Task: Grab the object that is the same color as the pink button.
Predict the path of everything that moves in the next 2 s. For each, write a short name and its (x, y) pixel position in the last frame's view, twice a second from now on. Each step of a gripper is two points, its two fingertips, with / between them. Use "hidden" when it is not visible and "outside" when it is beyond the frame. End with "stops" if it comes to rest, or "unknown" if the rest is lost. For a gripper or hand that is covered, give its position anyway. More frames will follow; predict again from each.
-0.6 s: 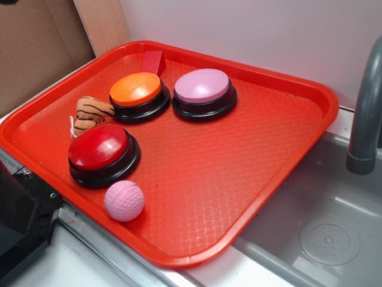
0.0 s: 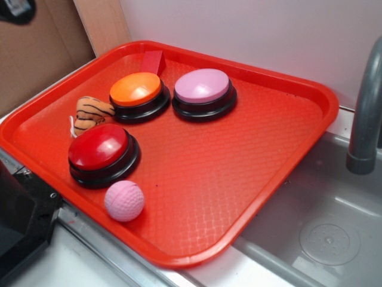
black robot gripper: outside (53, 126)/(90, 136) (80, 171)/(120, 185) (100, 203)/(136, 216) (106, 202)/(134, 213)

